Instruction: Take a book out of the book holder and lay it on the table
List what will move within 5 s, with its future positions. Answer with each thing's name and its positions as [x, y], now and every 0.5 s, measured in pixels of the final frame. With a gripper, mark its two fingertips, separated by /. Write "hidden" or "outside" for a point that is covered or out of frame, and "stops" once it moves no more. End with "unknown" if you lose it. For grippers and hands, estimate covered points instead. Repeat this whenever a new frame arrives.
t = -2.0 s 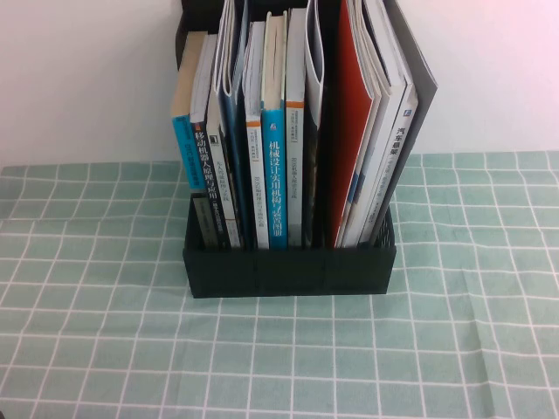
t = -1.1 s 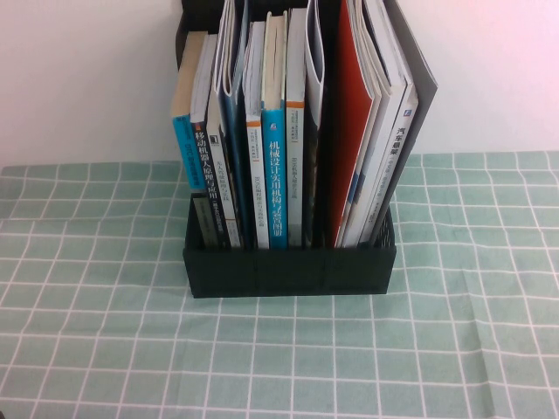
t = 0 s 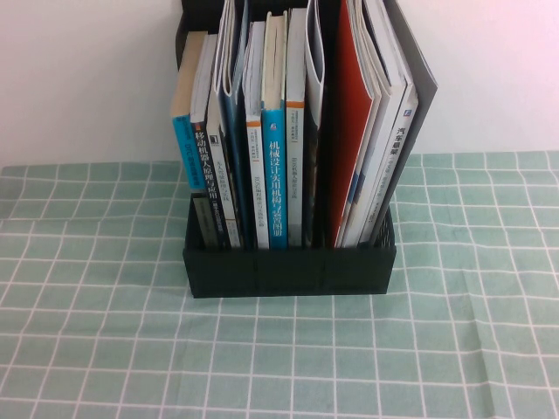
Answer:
robot's left gripper: outside outside outside outside [160, 49]/[160, 49] [403, 85]/[403, 85] [429, 57]/[429, 57] [408, 56]/[408, 56] [401, 56]/[401, 56] [399, 55]/[399, 55] [464, 62]/[464, 62]
robot's right gripper: outside outside outside outside outside outside [455, 109]/[485, 87] [427, 132]/[453, 115] [404, 158]/[426, 141] [422, 139]/[447, 123] [415, 159]/[438, 142]

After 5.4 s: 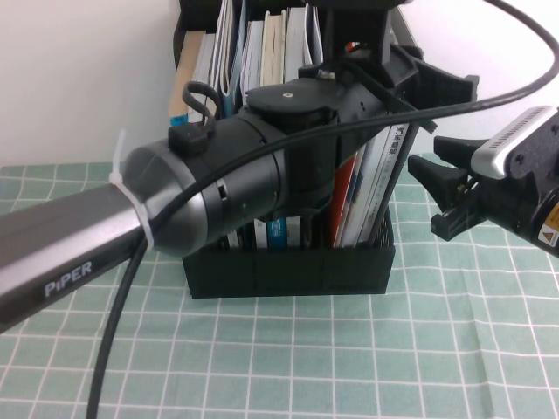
thin book with grey back and robot-arm cover: [404, 115] [403, 115] [402, 115] [402, 115] [409, 118] [416, 111] [452, 83] [481, 99] [430, 195] [375, 233] [319, 256]
robot's left gripper: [423, 57]/[423, 57] [392, 55]/[392, 55] [370, 51]/[370, 51] [375, 52]/[375, 52] [379, 51]/[379, 51] [473, 59]/[473, 59] outside outside outside outside outside
robot's right gripper: [410, 161]/[433, 144] [407, 140]/[430, 124] [407, 155]/[429, 137] [404, 146]/[423, 131] [413, 143]/[430, 132] [403, 150]/[404, 149] [472, 22]/[473, 21] outside [455, 161]/[455, 160] [293, 288]/[293, 287] [227, 266]/[227, 265]

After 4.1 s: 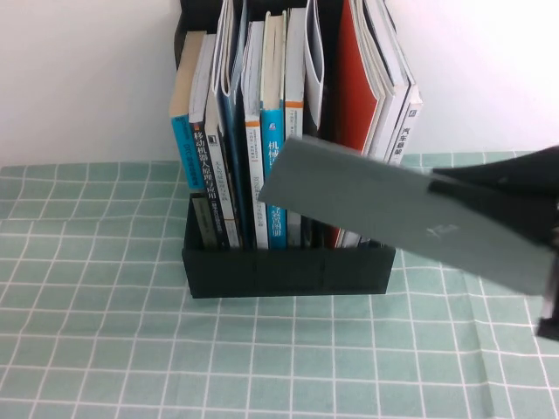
thin book with grey back and robot-arm cover: [419, 214] [364, 237] [308, 261] [277, 300] [280, 352] [281, 359] [282, 366] stops
robot's left gripper: outside outside outside outside [10, 119]/[10, 119] [15, 119]/[15, 119] outside [179, 313]/[179, 313] [201, 353]/[201, 353] [201, 355]/[201, 355] [155, 292]/[155, 292]
robot's right gripper: [422, 183]/[422, 182] [281, 294]/[281, 293] [222, 272]/[222, 271] [232, 308]/[232, 280] [206, 398]/[198, 345] [227, 165]/[227, 165] [531, 247]/[531, 247] outside outside outside outside

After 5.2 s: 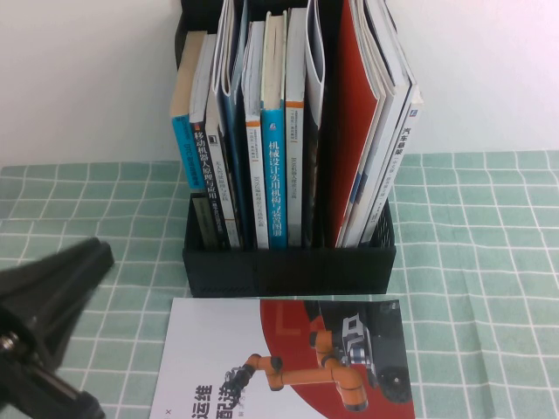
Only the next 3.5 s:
robot's left gripper: [121, 252]/[121, 252] outside outside outside outside stops

